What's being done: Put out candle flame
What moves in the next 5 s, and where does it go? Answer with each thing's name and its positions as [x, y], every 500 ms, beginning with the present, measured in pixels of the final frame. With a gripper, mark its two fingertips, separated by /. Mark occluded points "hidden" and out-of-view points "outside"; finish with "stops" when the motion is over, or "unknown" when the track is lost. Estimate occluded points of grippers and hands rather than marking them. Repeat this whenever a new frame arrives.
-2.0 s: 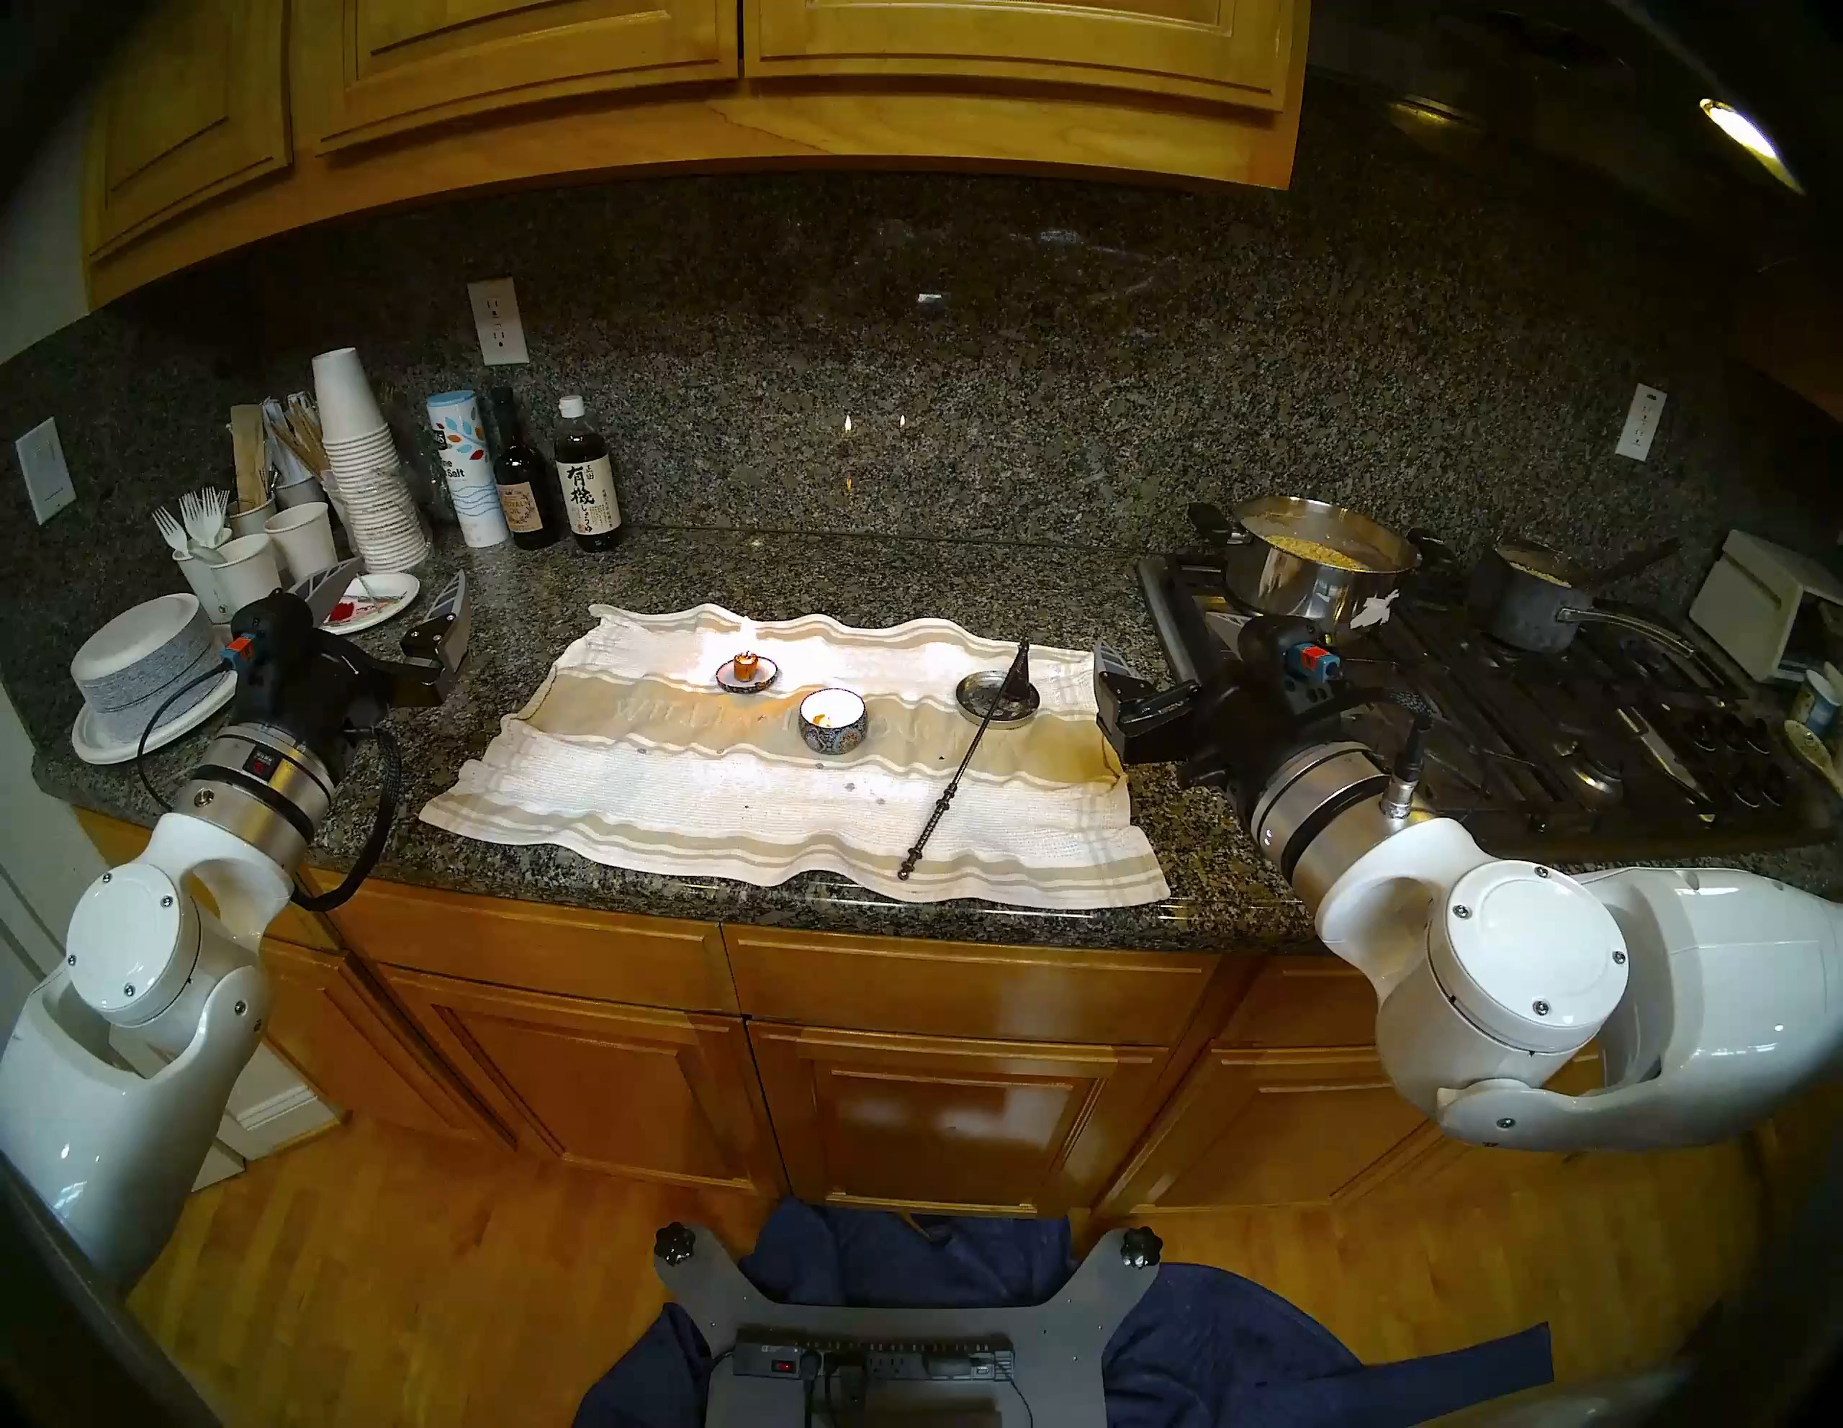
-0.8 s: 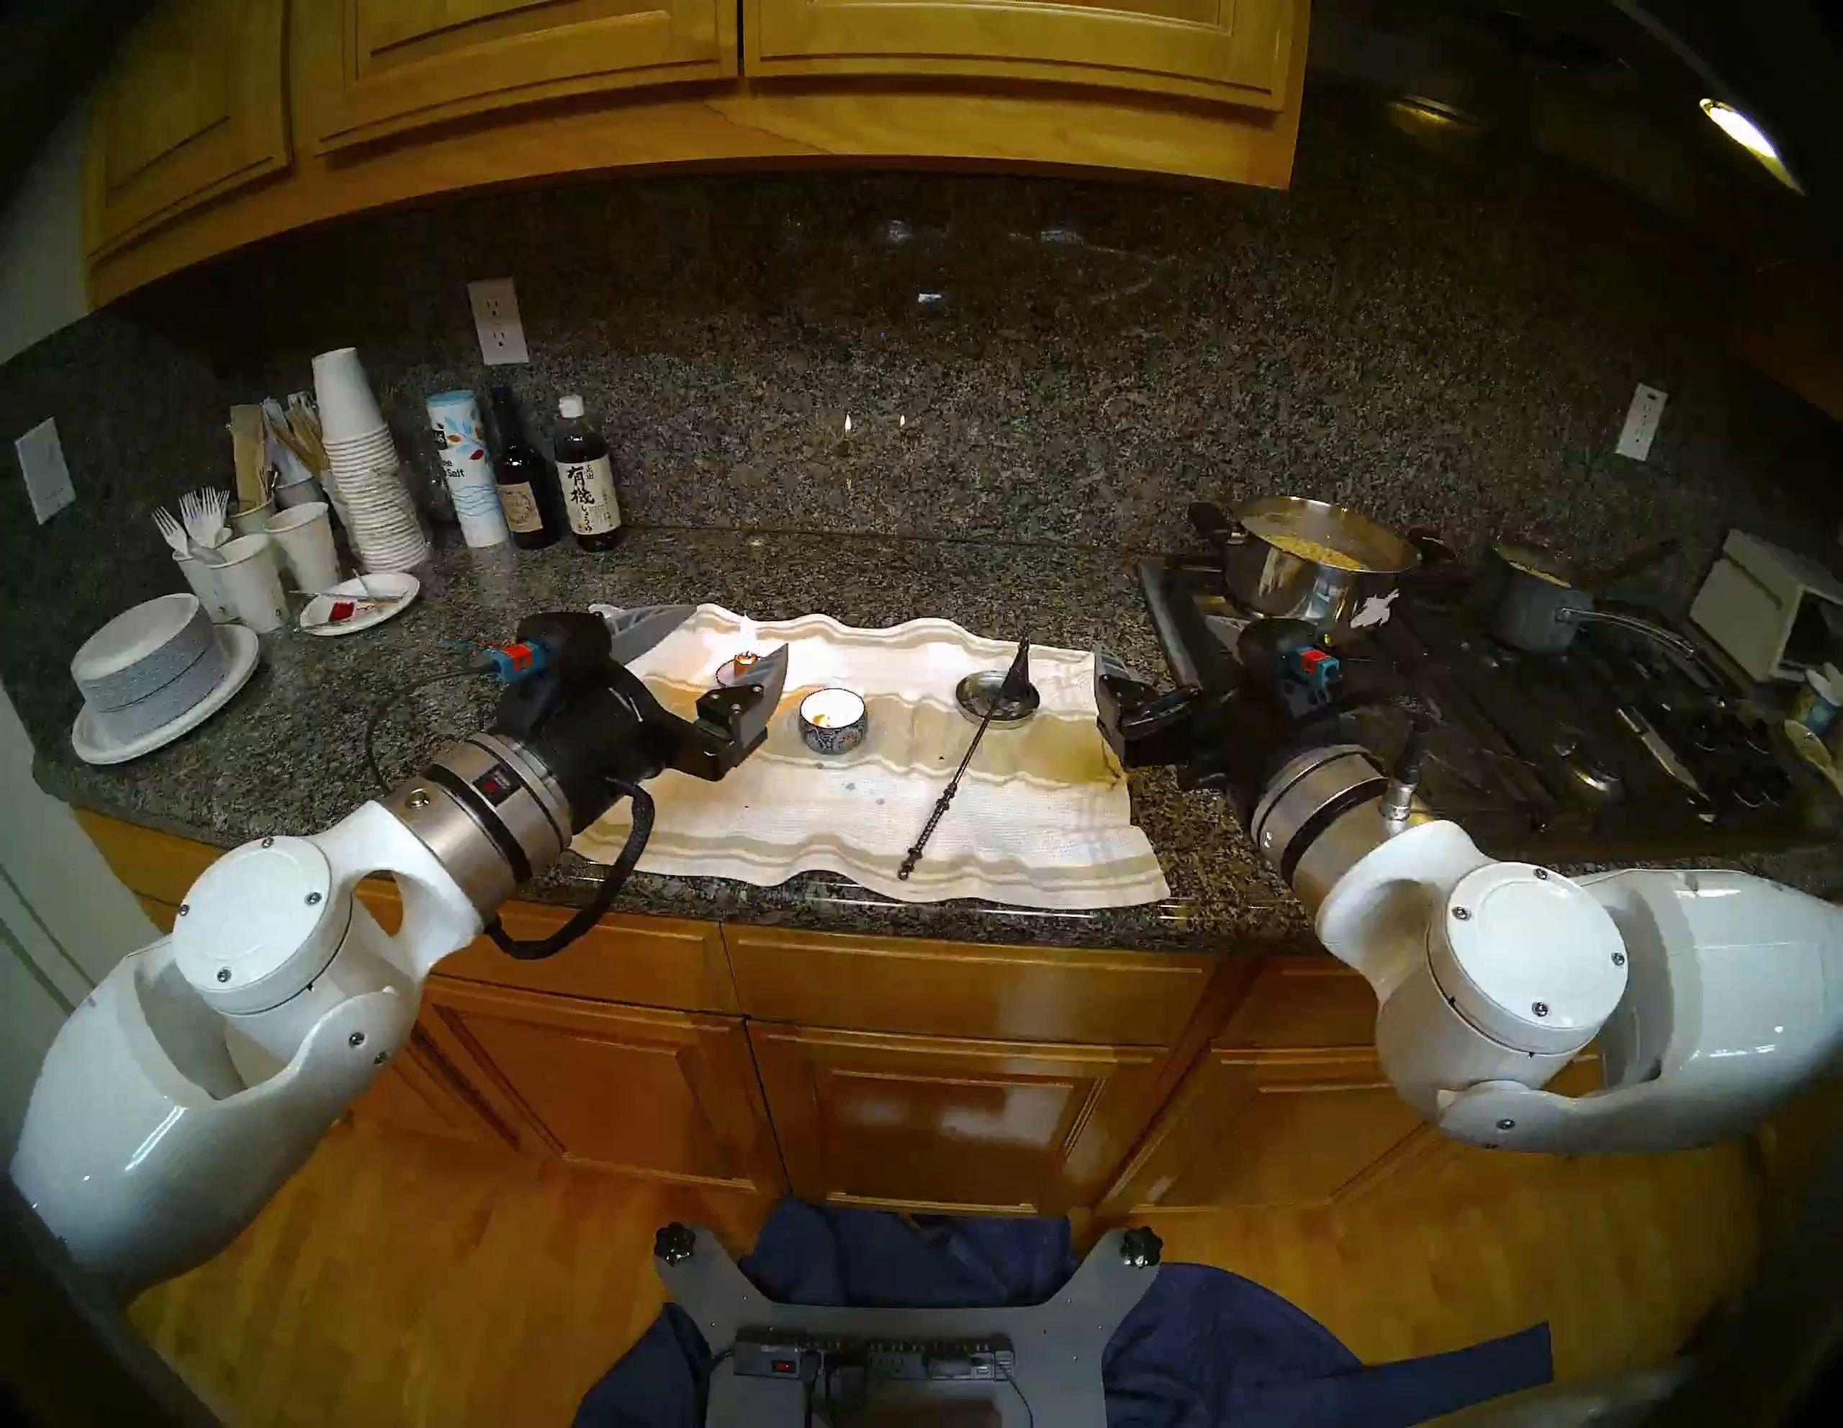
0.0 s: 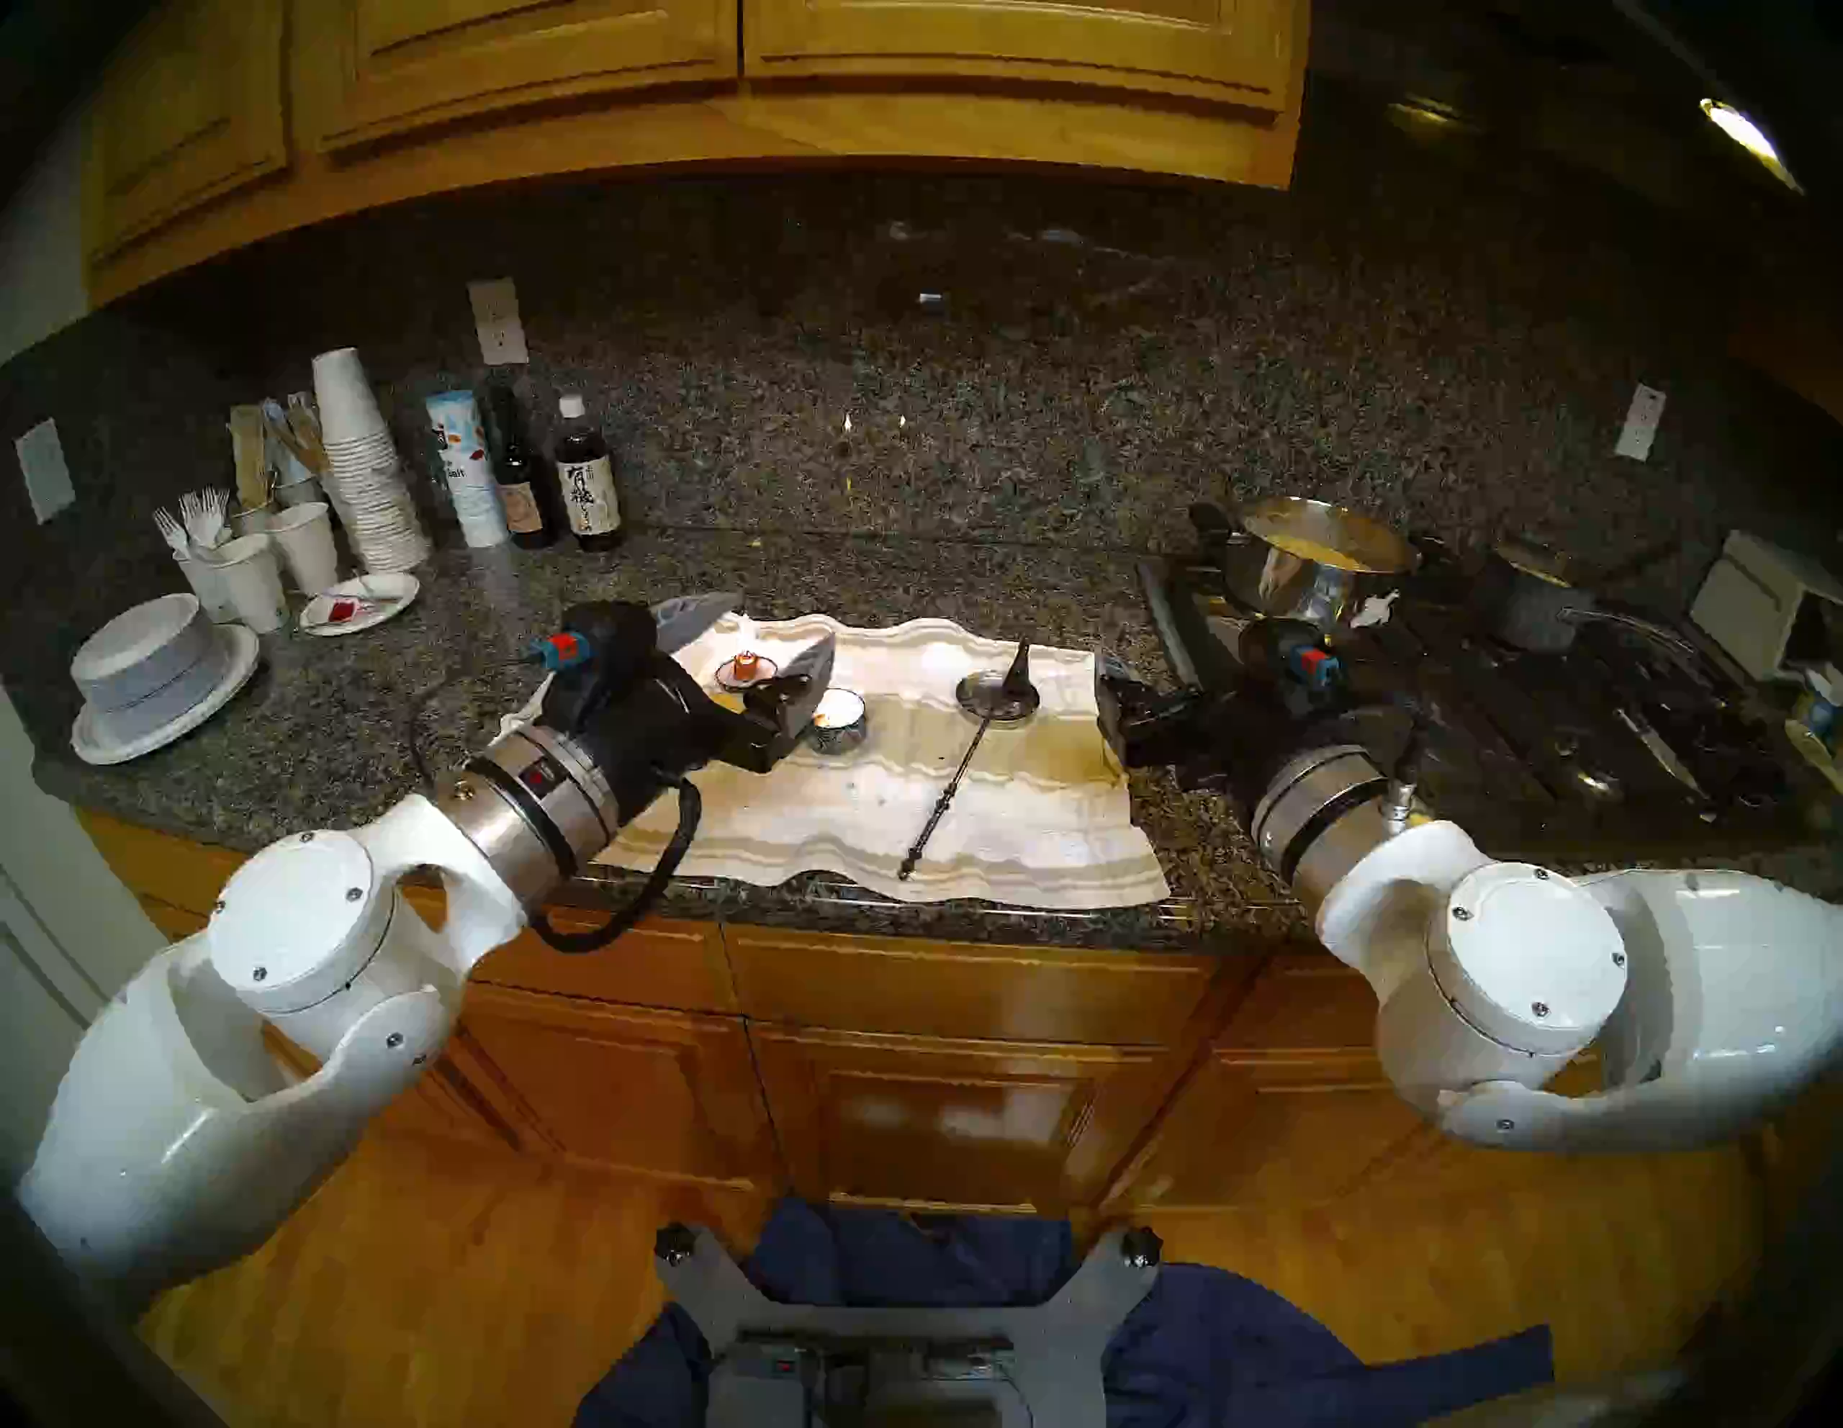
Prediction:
robot's left gripper: [700, 622]/[794, 666] [799, 697]/[887, 747] [885, 744]/[970, 797] [905, 743]/[988, 789] [923, 717]/[1006, 759] [931, 725]/[995, 755] [925, 740]/[987, 770] [931, 751]/[975, 774] [942, 754]/[971, 769] [947, 754]/[972, 768] [954, 754]/[957, 756]

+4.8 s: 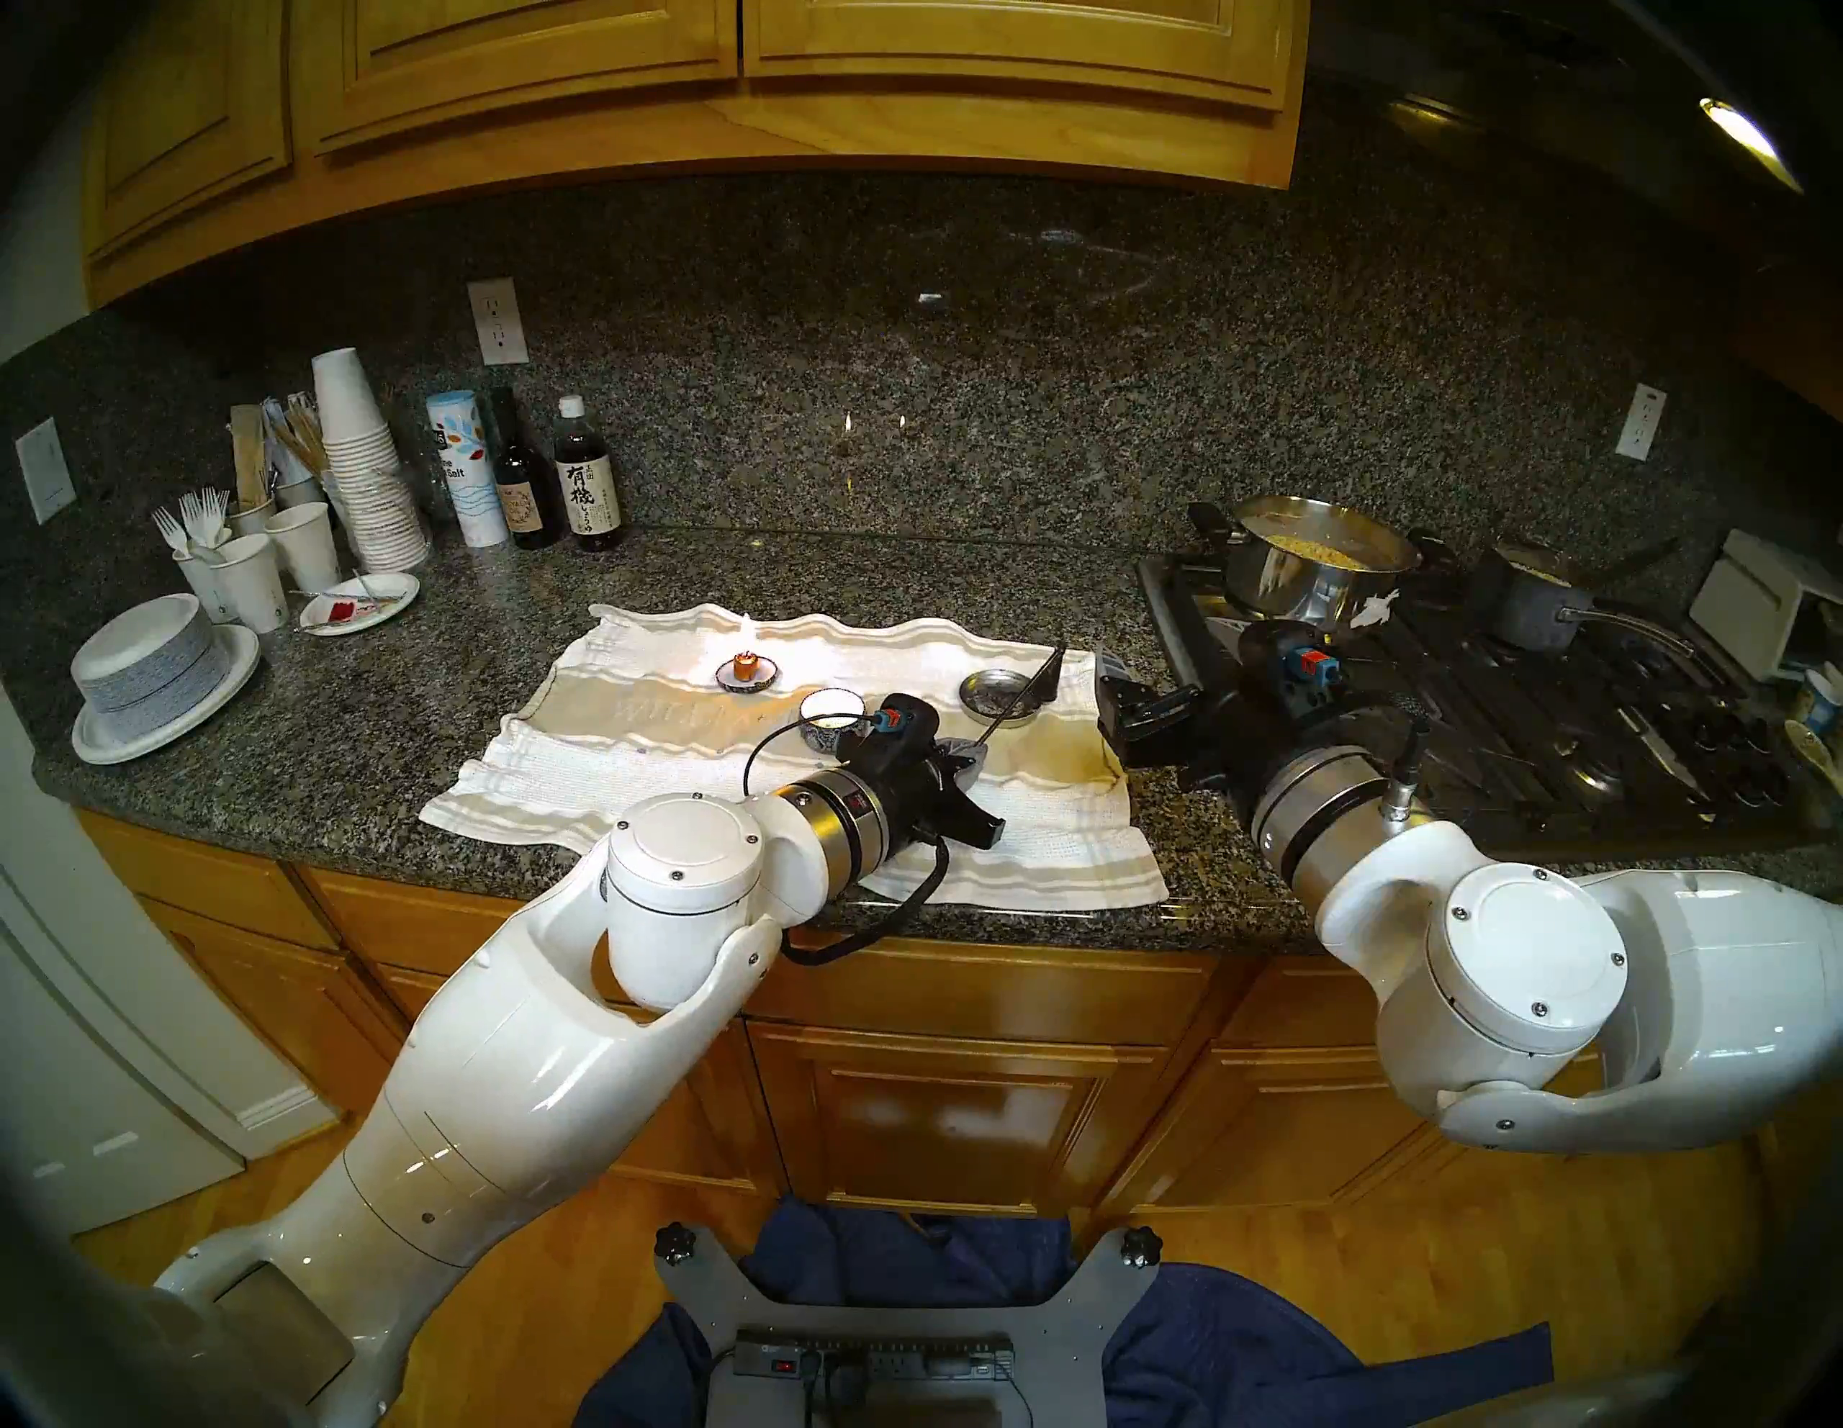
black long-handled candle snuffer: [988, 734] [971, 723] [906, 678] [842, 634] [786, 627] [743, 676] [726, 713] [739, 719] [745, 712] [758, 720] [759, 729]
robot's left gripper: [955, 753]/[969, 761] [946, 740]/[949, 742] [908, 662]/[911, 663] [798, 654]/[801, 656] [692, 669]/[695, 670] [634, 741]/[636, 743] [639, 776]/[641, 778] [655, 784]/[657, 785] [668, 769]/[670, 770] [681, 780]/[683, 782] [681, 785]/[684, 787]

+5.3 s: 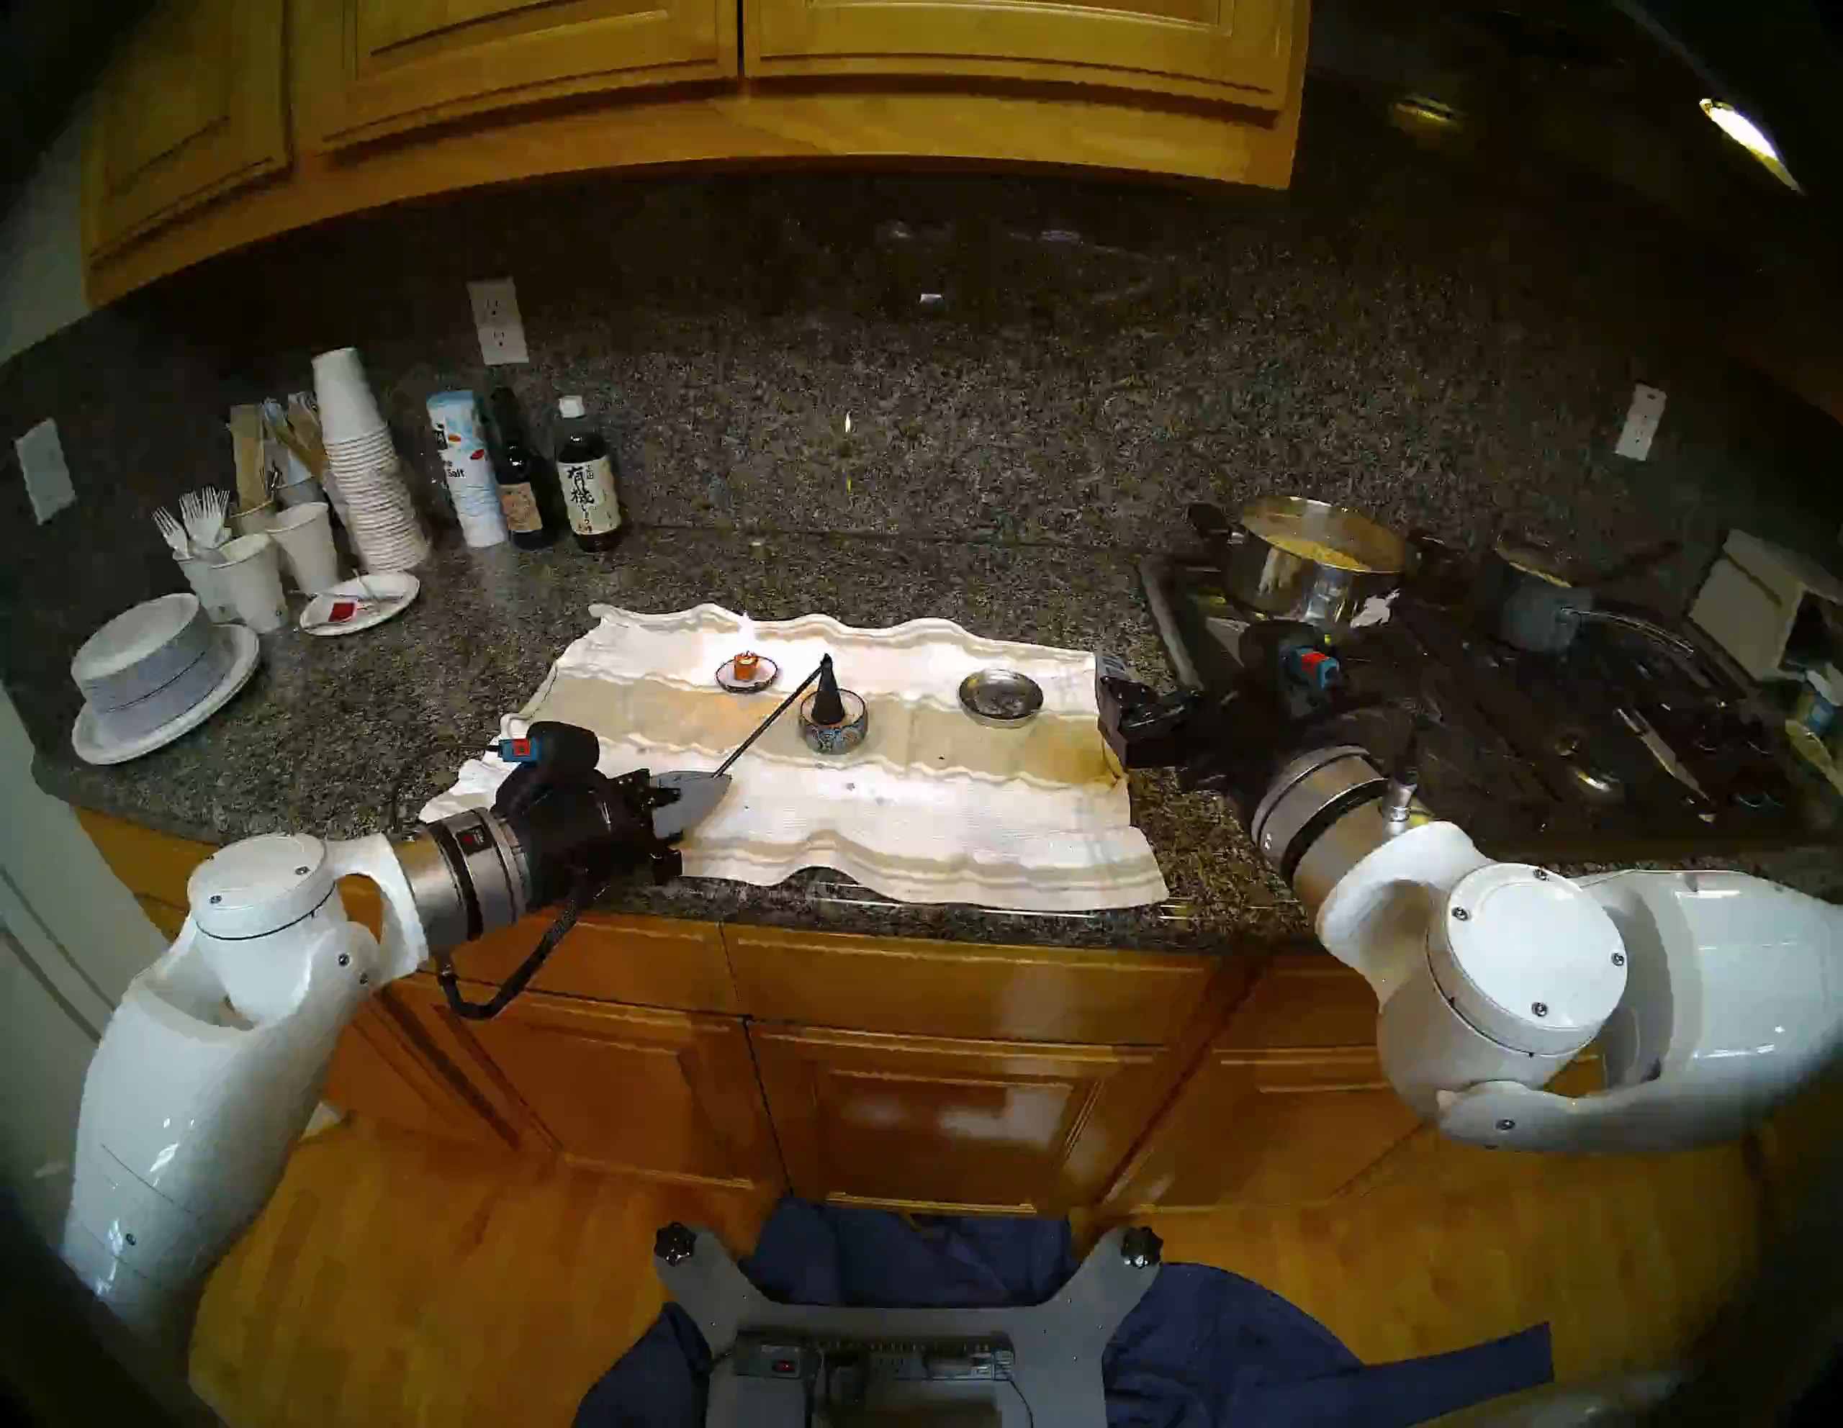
black long-handled candle snuffer: [760, 734] [763, 740] [763, 740] [763, 740] [763, 740] [762, 726] [740, 682] [692, 639] [672, 624] [679, 625] [685, 633]
robot's left gripper: [683, 789]/[686, 791] [687, 797]/[689, 798] [686, 796]/[688, 798] [686, 795]/[688, 797] [687, 797]/[689, 798] [685, 784]/[687, 786] [665, 748]/[667, 749] [611, 690]/[613, 691] [595, 681]/[597, 682] [605, 679]/[608, 680] [615, 686]/[617, 687]

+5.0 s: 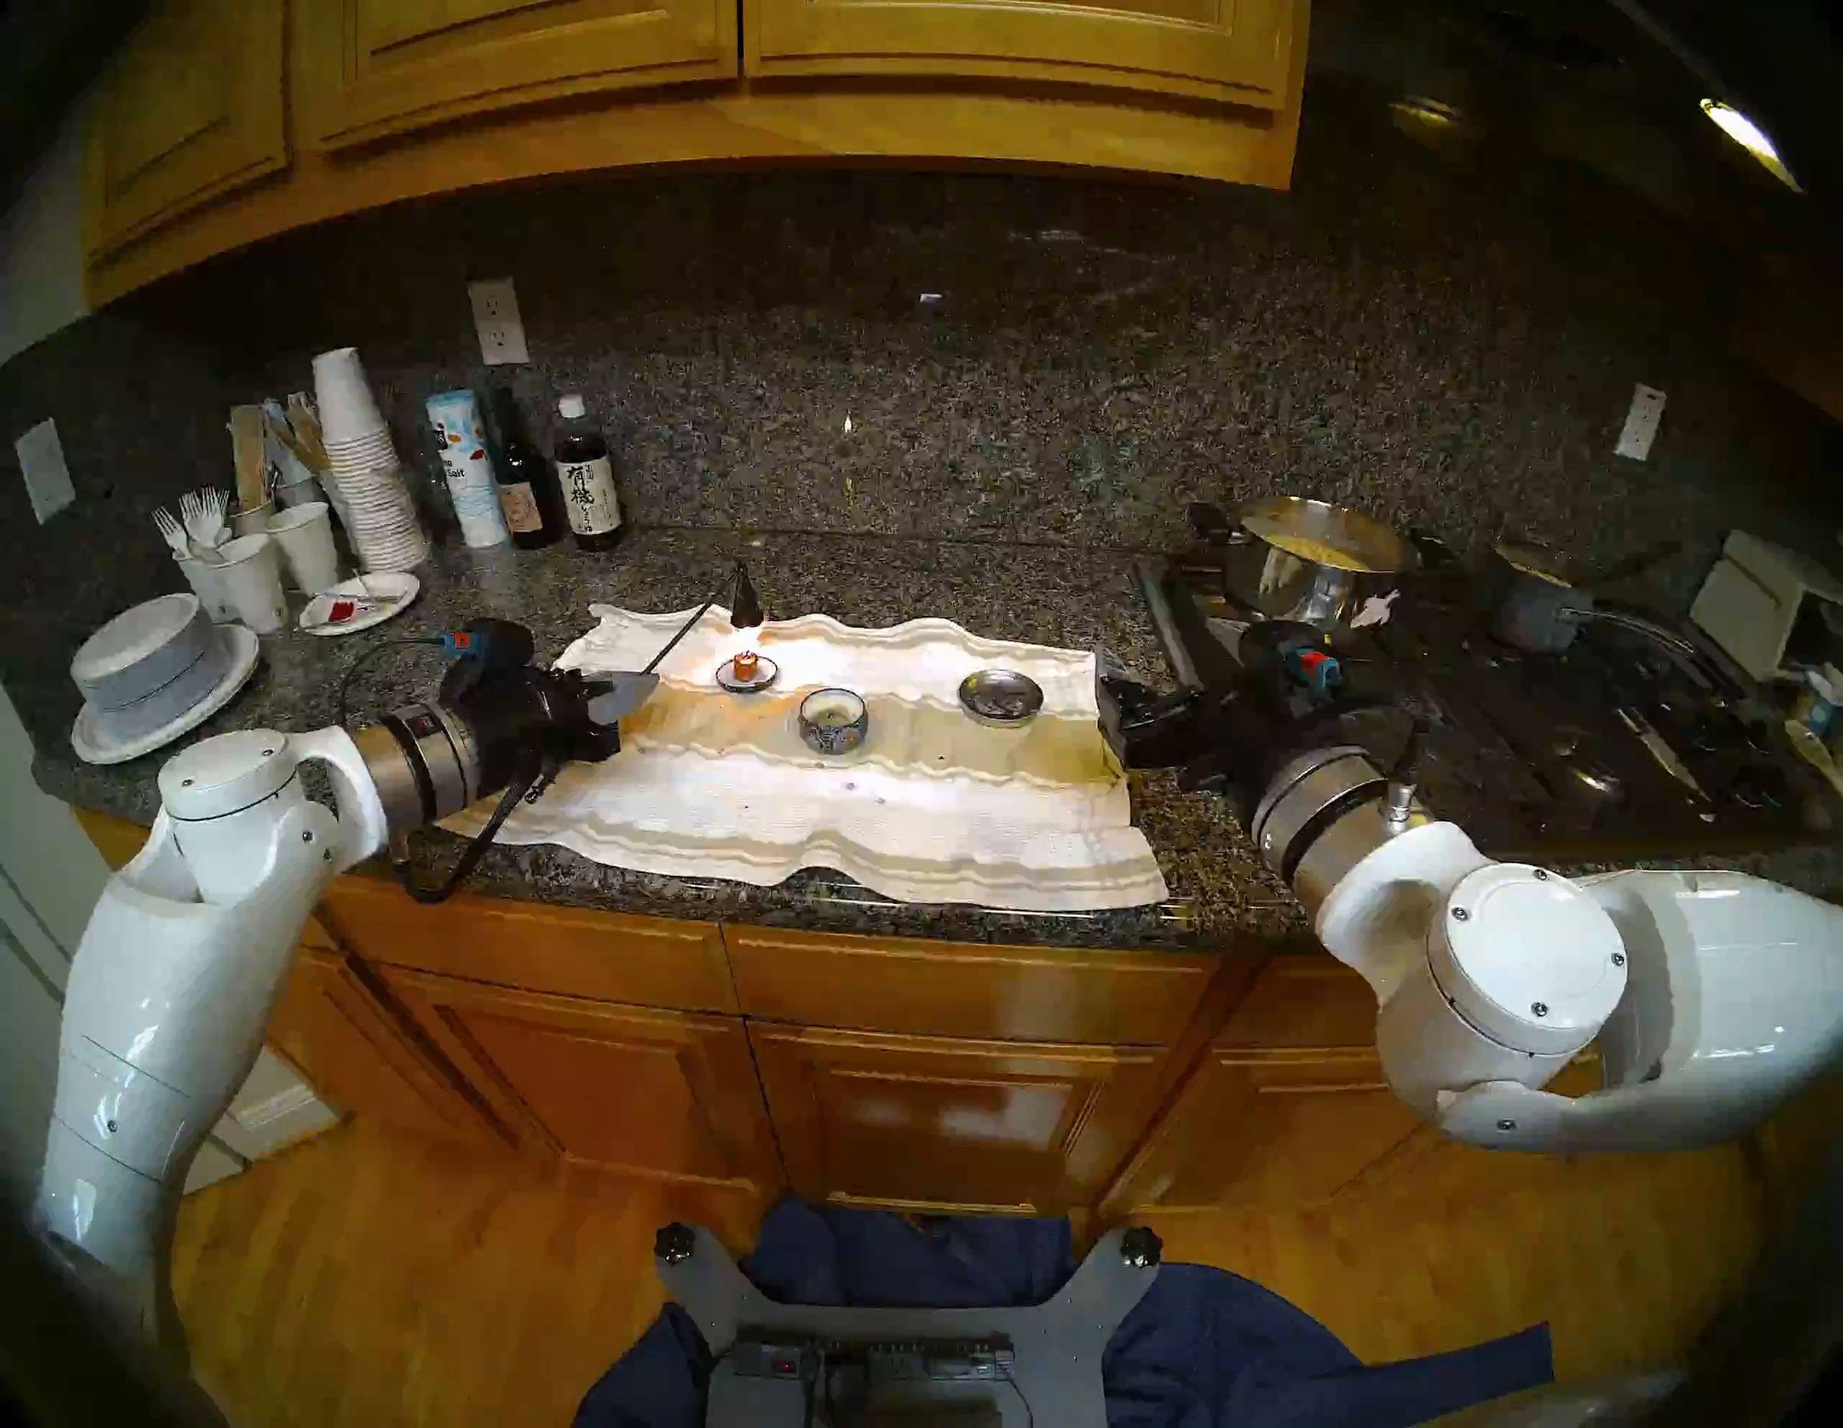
black long-handled candle snuffer: [685, 633] [685, 646] [685, 659] [688, 674] [688, 677] [688, 673] [688, 669] [685, 654] [703, 635] [760, 643] [832, 668]
robot's left gripper: [615, 686]/[617, 687] [613, 694]/[615, 695] [616, 706]/[619, 707] [620, 721]/[622, 722] [620, 726]/[622, 727] [621, 725]/[623, 726] [623, 719]/[625, 720] [612, 705]/[614, 706] [620, 683]/[622, 685] [698, 697]/[700, 699] [753, 714]/[755, 715]

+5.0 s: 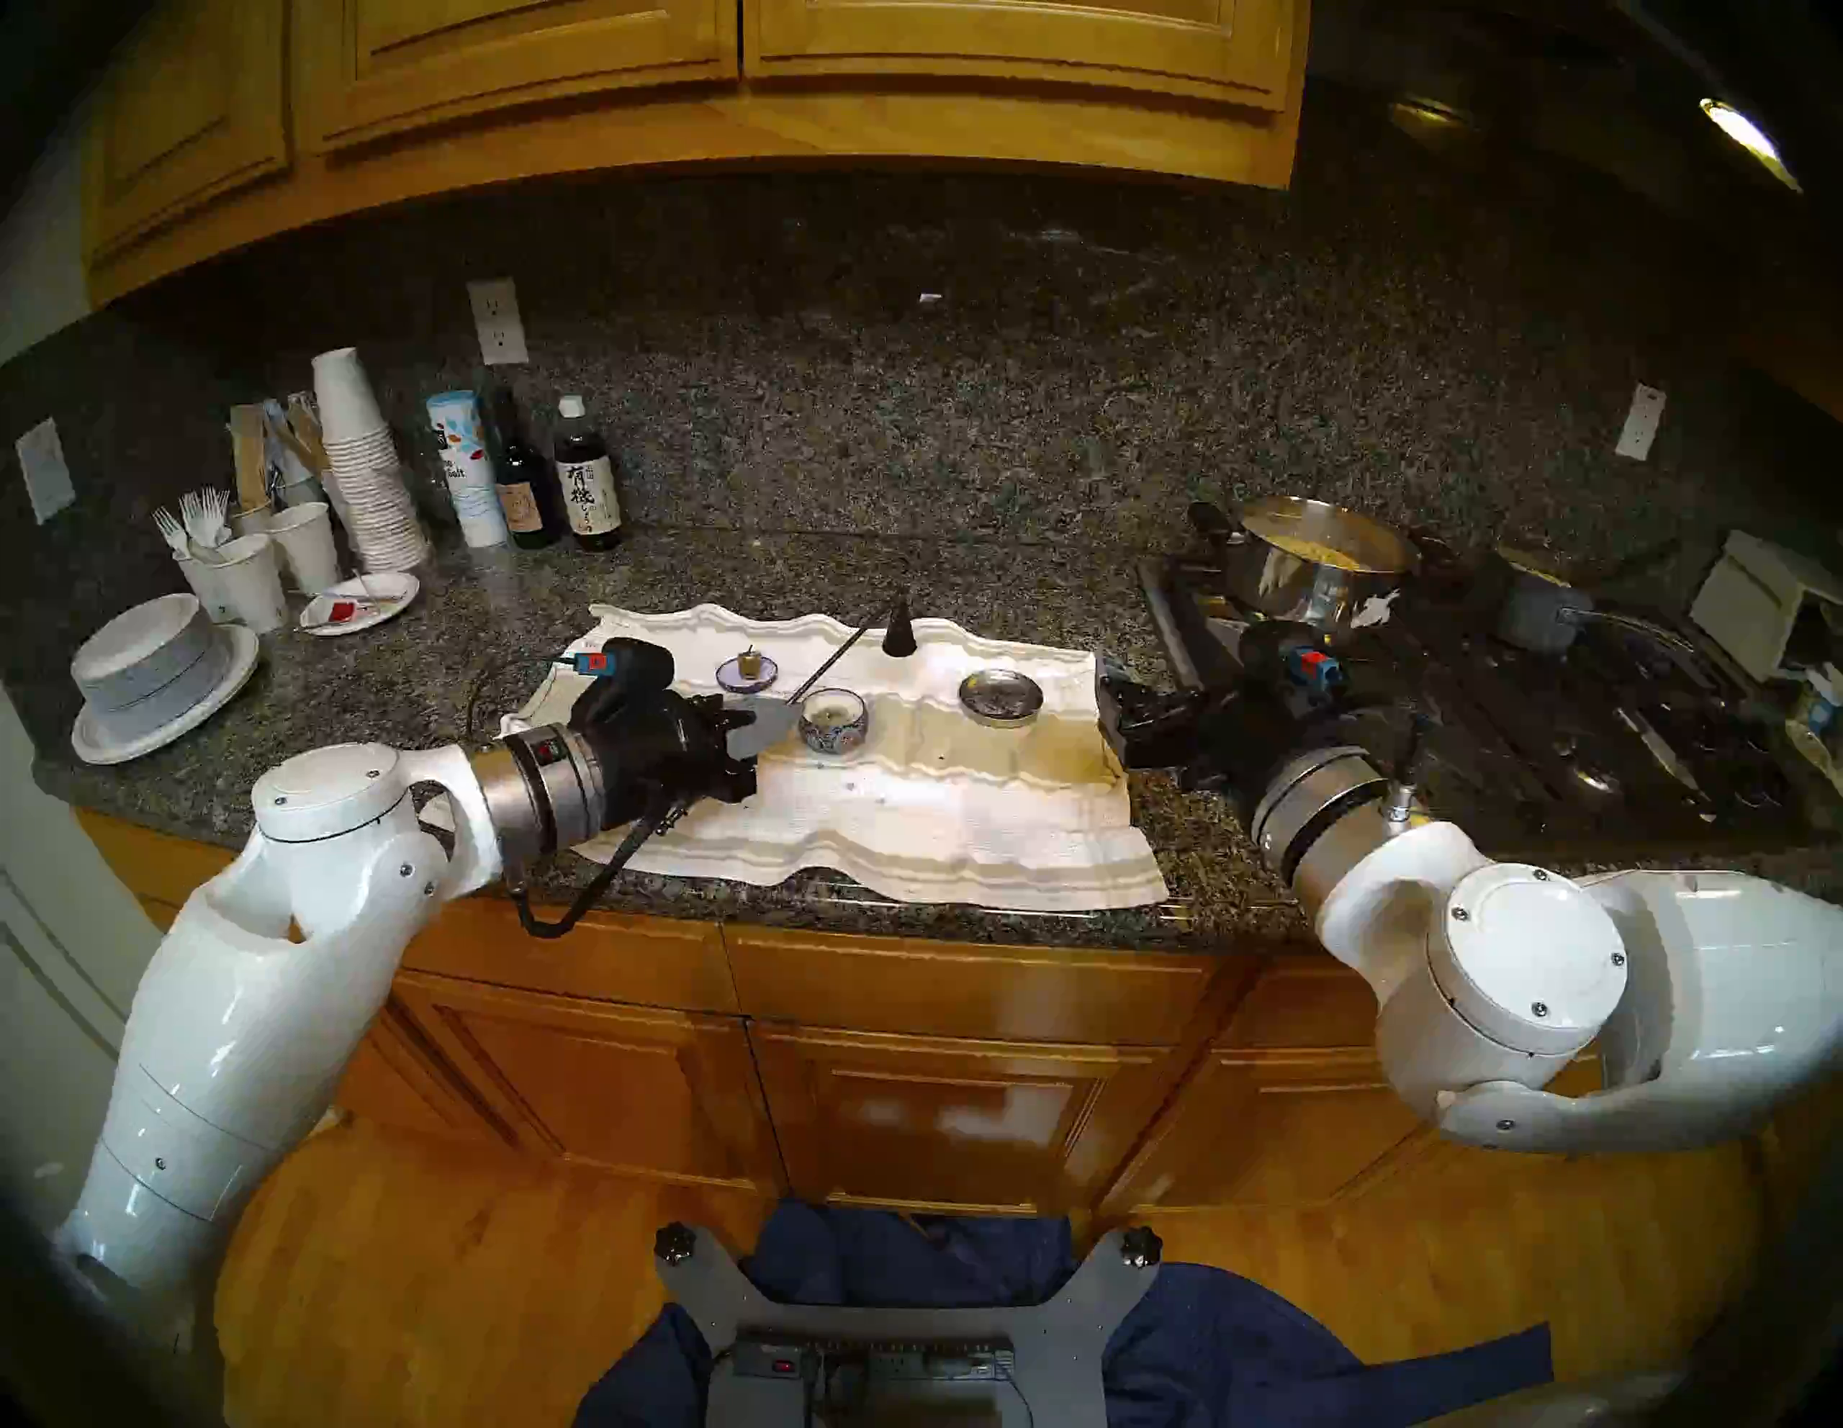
black long-handled candle snuffer: [832, 668] [877, 687] [916, 700] [942, 710] [942, 707] [945, 714] [944, 725] [939, 737] stops
robot's left gripper: [753, 714]/[755, 715] [805, 730]/[807, 731] [854, 742]/[856, 743] [887, 751]/[889, 753] [889, 738]/[892, 739] [897, 749]/[900, 750] [898, 757]/[903, 759] [889, 758]/[911, 767] [877, 716]/[935, 740] [773, 548]/[856, 573] [519, 407]/[618, 419]

